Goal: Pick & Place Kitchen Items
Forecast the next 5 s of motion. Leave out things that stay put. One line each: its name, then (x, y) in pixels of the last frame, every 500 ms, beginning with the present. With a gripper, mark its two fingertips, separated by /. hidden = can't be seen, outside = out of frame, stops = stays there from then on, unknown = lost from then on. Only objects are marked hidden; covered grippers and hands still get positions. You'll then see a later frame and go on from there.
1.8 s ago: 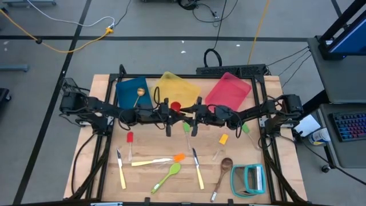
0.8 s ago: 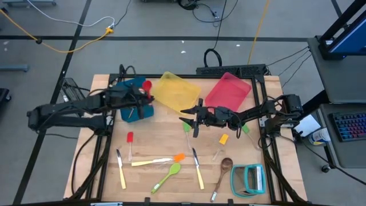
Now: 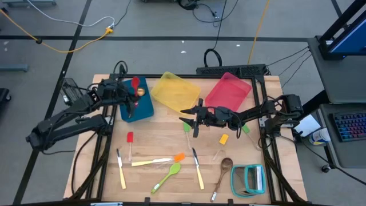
red spoon: (136, 92) (135, 93) (134, 95) (133, 97) stops
robot's left gripper: (140, 96)/(140, 97) (138, 97)/(139, 97) (136, 101)/(137, 101) (133, 100)/(135, 101) (132, 100)/(134, 100) (132, 98)/(134, 99) (132, 98)/(135, 98) (138, 93)/(140, 94) (154, 94)/(155, 96) (158, 99)/(158, 101) (158, 99)/(158, 102)
robot's right gripper: (179, 117)/(181, 111) (179, 117)/(181, 111) (179, 117)/(181, 111) (179, 117)/(181, 111) (179, 117)/(181, 112) (179, 117)/(181, 111) (179, 119)/(180, 114) (179, 127)/(180, 121) (180, 134)/(181, 128) (186, 151)/(185, 146) (203, 155)/(203, 151)

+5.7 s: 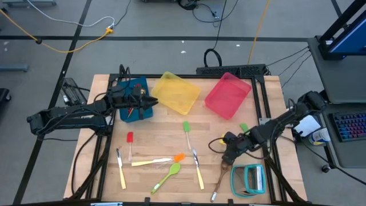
brown wooden spoon: (222, 177) (221, 178) (219, 180) (218, 178) (212, 171) (206, 158) (202, 149) (201, 145) (199, 143) stops
knife with pale yellow handle: (198, 170) (198, 170) (198, 170) (198, 170) (198, 170) (196, 166) (192, 163) (189, 161) stops
robot's left gripper: (158, 99)/(158, 102) (158, 98)/(158, 101) (158, 99)/(158, 101) (158, 99)/(158, 101) (158, 99)/(158, 101) (160, 103)/(160, 106) (171, 116)/(171, 119) (188, 124)/(188, 129) (196, 136)/(195, 142) (201, 140)/(200, 145) (201, 141)/(200, 143)
robot's right gripper: (225, 156)/(228, 152) (226, 163)/(229, 160) (227, 164)/(229, 160) (226, 159)/(226, 159) (219, 151)/(219, 151) (214, 140)/(214, 140) (212, 132)/(212, 132) (212, 128)/(212, 128) (208, 126)/(208, 126) stops

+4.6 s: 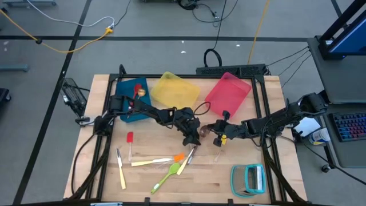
brown wooden spoon: (198, 143) (198, 143) (200, 140) (200, 136) (192, 129) (176, 118) (159, 110) (143, 101) (135, 101) (132, 101) (132, 100)
robot's left gripper: (201, 140)/(200, 145) (201, 141)/(201, 143) (202, 139)/(202, 140) (202, 136)/(202, 138) (195, 128)/(195, 129) (177, 116)/(177, 118) (151, 102)/(152, 103) (137, 96)/(138, 97) (137, 94)/(138, 95) (133, 98)/(135, 99) (131, 95)/(133, 96)
robot's right gripper: (207, 126)/(207, 126) (207, 125)/(207, 125) (204, 126)/(205, 123) (204, 122)/(206, 116) stops

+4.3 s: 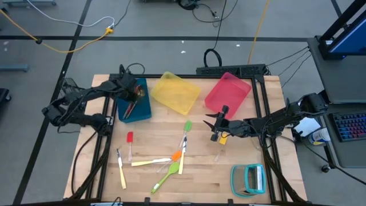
robot's left gripper: (133, 98)/(135, 98) (133, 97)/(135, 98) (131, 94)/(135, 96) (139, 90)/(143, 93) (146, 94)/(148, 98) (149, 96)/(151, 101) stops
robot's right gripper: (203, 120)/(205, 115) (203, 120)/(205, 115) (203, 120)/(205, 115) (194, 123)/(195, 118) (178, 133)/(179, 128) (204, 128)/(207, 124) (237, 132)/(242, 129) (245, 130)/(249, 128) (241, 126)/(248, 123) (248, 130)/(251, 129) (241, 126)/(241, 126)

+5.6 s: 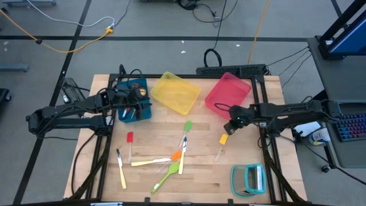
green silicone brush: hidden hidden (193, 103) (187, 93) (182, 92) (176, 91) (173, 92) stops
robot's left gripper: (150, 99)/(152, 104) (151, 100)/(153, 105) (152, 103)/(154, 108) (151, 102)/(154, 107) (151, 102)/(153, 107) (151, 103)/(153, 108) (151, 103)/(153, 108) (151, 103)/(153, 108) (149, 107)/(151, 112) (146, 123)/(148, 127) (136, 138)/(140, 140)
robot's right gripper: (227, 126)/(227, 126) (203, 112)/(203, 112) (195, 95)/(195, 95) (184, 89)/(184, 89) (174, 86)/(174, 86) (176, 92)/(176, 92) (176, 95)/(177, 94) (172, 97)/(175, 93) (172, 113)/(174, 106) (174, 118)/(175, 110) (169, 115)/(169, 107)

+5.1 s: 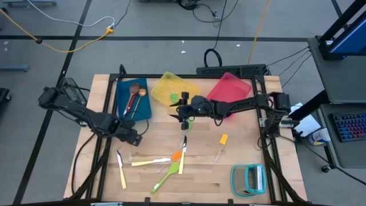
red silicone spatula: (130, 145) (130, 145) (130, 145) (129, 145) (130, 144) (134, 140) (143, 131) (157, 114) (169, 105) hidden hidden
robot's left gripper: (131, 138)/(136, 140) (125, 134)/(131, 136) (128, 136)/(133, 138) (129, 138)/(133, 139) (133, 137)/(134, 138) (141, 135)/(141, 135) (153, 125)/(154, 125) (168, 106)/(168, 106) (177, 95)/(177, 95) (179, 97)/(178, 97) (178, 97)/(177, 100)
robot's right gripper: (170, 115)/(170, 107) (172, 122)/(172, 114) (171, 123)/(171, 115) (170, 122)/(170, 114) (170, 122)/(170, 114) (170, 122)/(170, 114) (172, 123)/(172, 116) (177, 129)/(178, 122) (179, 134)/(180, 127) stops

